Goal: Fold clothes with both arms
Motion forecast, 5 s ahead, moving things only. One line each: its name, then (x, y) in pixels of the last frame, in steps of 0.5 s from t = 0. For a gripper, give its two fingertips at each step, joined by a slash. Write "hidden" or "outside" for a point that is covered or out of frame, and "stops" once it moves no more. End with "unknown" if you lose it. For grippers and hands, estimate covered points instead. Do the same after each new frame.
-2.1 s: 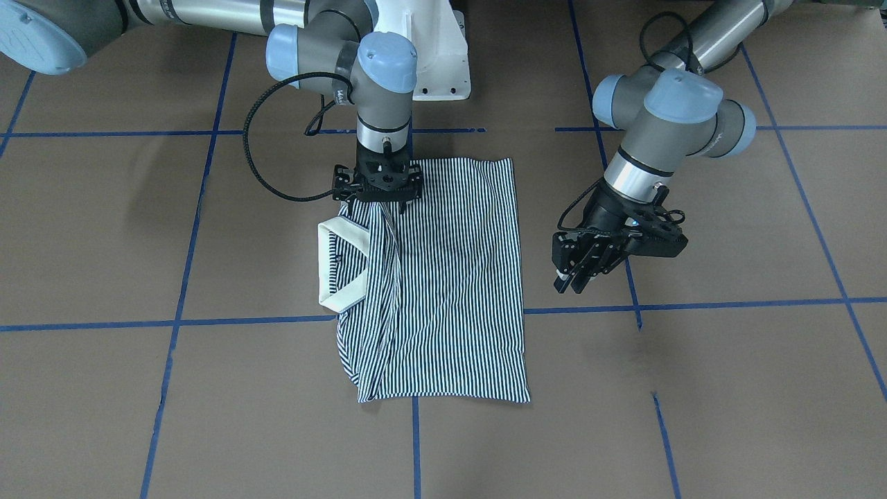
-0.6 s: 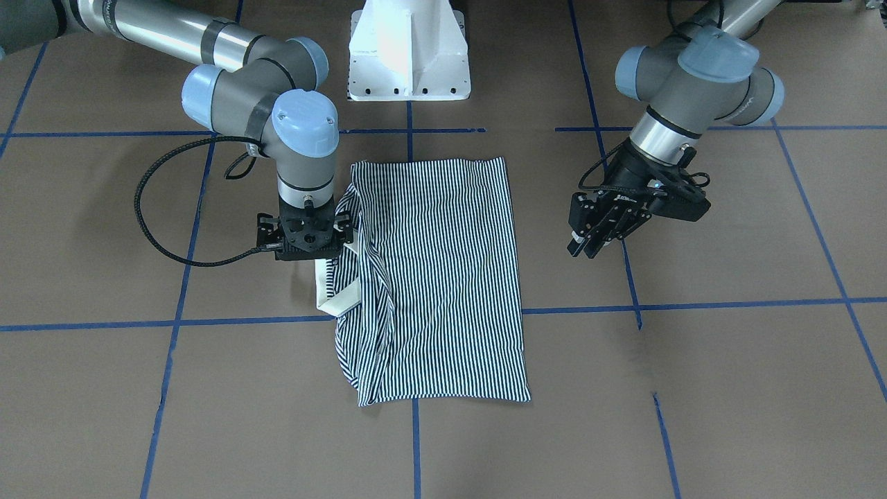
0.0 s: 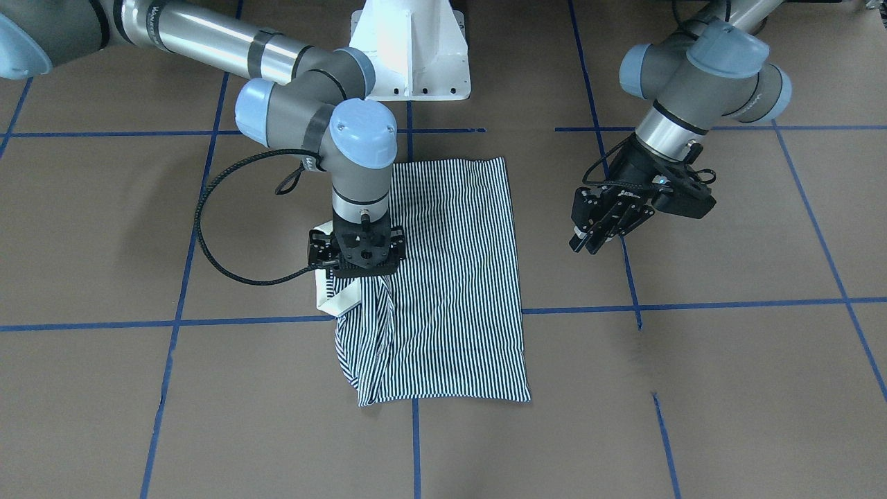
robot's right gripper: (380, 269)/(328, 273) (408, 295)/(359, 297) (402, 304)/(381, 304) (397, 305)/(384, 305) (385, 312)/(385, 312) (364, 308)/(364, 308) (367, 306)/(342, 307) (356, 305)/(325, 306) (360, 314)/(308, 316) (382, 344)/(328, 346) (357, 373)/(302, 375)

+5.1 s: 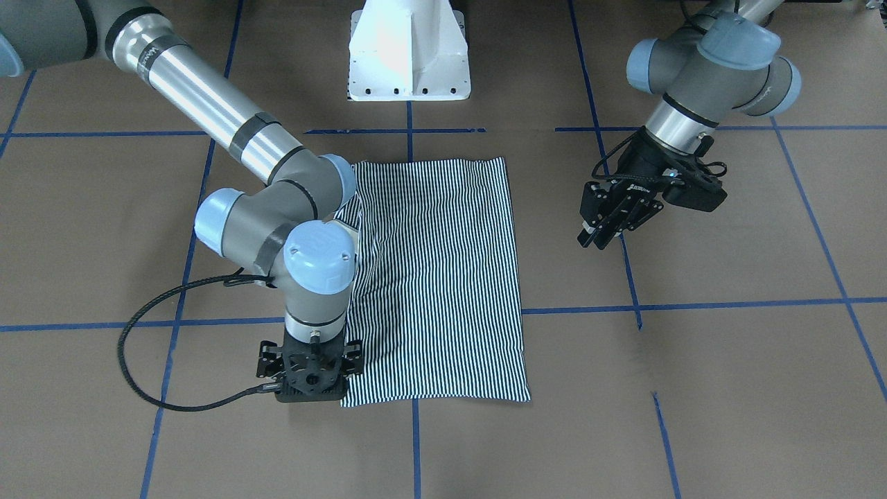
robot's left gripper: (596, 250)/(581, 248) (598, 250)/(583, 248) (600, 251)/(585, 249) (600, 251)/(585, 249) (600, 250)/(585, 248) (598, 247)/(583, 244) (599, 242)/(583, 239) (599, 241)/(584, 239) (597, 240)/(582, 238) (549, 211)/(534, 212) (505, 178)/(489, 181)
robot's right gripper: (342, 382)/(286, 384) (324, 363)/(265, 368) (353, 266)/(304, 261) (371, 202)/(341, 191) (375, 186)/(350, 174) (372, 183)/(352, 173) (362, 179)/(361, 178) (362, 176)/(361, 175) (354, 172)/(353, 172) (351, 160)/(350, 160) (350, 158)/(349, 158)

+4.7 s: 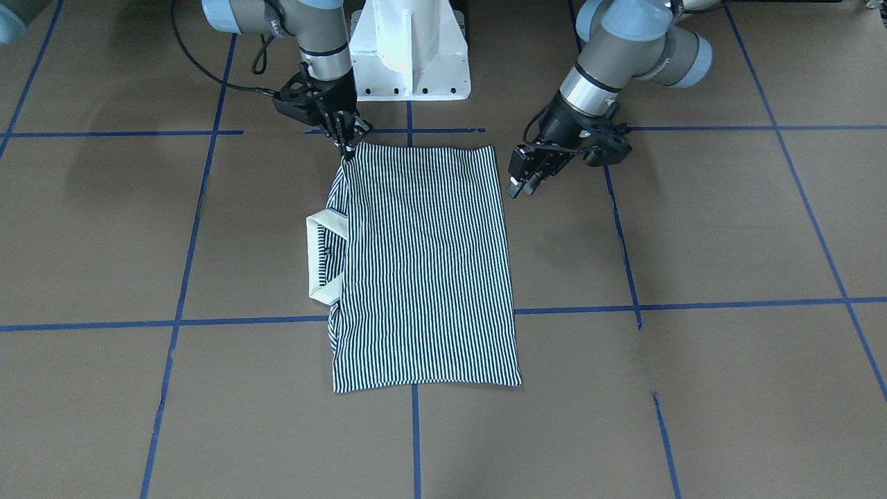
striped shirt with white collar: (419, 270) (419, 270) (419, 270) (419, 270) (419, 270) (412, 240) (411, 233) (412, 235) (414, 254) (410, 268) (405, 279)
robot's left gripper: (526, 197)/(511, 200) (501, 171)/(485, 175) (500, 163)/(484, 167) (496, 158)/(482, 162) (487, 157)/(485, 158) (475, 119)/(475, 119) (472, 81)/(472, 81) (486, 132)/(485, 132) (491, 187)/(490, 187) (507, 288)/(505, 289) (558, 326)/(534, 331)
robot's right gripper: (351, 159)/(349, 158) (350, 158)/(349, 157) (350, 158)/(349, 157) (350, 157)/(349, 157) (350, 158)/(349, 157) (341, 137)/(340, 136) (331, 107)/(330, 107) (333, 164)/(332, 163) (345, 234)/(344, 233) (352, 318)/(351, 317) (340, 372)/(314, 356)

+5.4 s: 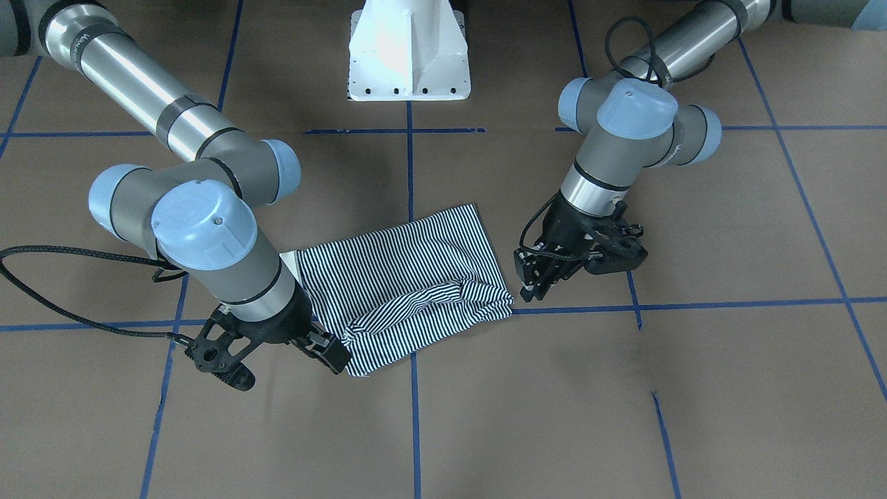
robot's left gripper: (541, 302)/(523, 305) (445, 283)/(444, 283) (417, 292)/(417, 292) (433, 327)/(433, 327) (444, 362)/(443, 362) (449, 297)/(449, 297) (447, 274)/(447, 274) (464, 311)/(464, 311) (498, 371)/(497, 371) (597, 388)/(597, 388) (851, 378)/(851, 378)
robot's right gripper: (340, 370)/(296, 343) (308, 344)/(264, 322) (306, 341)/(261, 320) (306, 341)/(261, 320) (307, 339)/(262, 319) (308, 339)/(263, 318) (307, 339)/(262, 318) (306, 338)/(261, 317) (308, 335)/(263, 314) (267, 353)/(221, 331) (39, 370)/outside

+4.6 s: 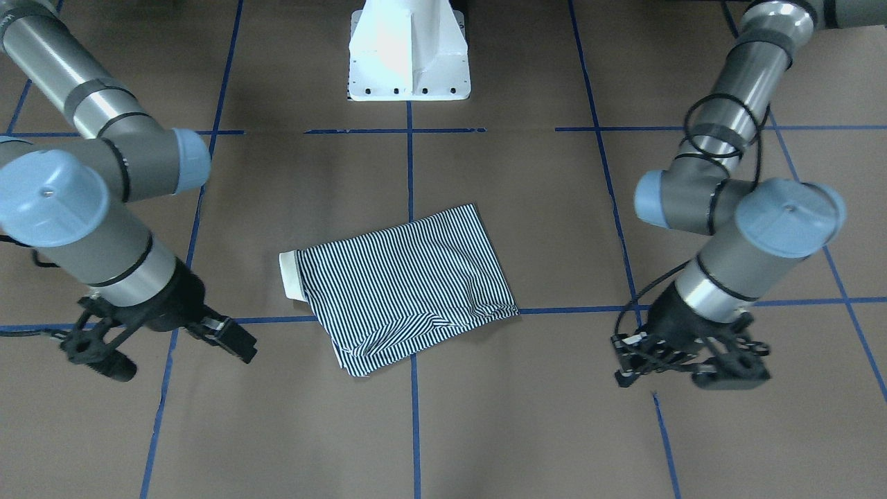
robot's left gripper: (617, 388)/(617, 388) (880, 375)/(880, 375) outside outside outside outside outside outside outside outside outside
robot's right gripper: (253, 357)/(207, 335) (13, 367)/outside outside outside outside outside outside outside outside outside outside

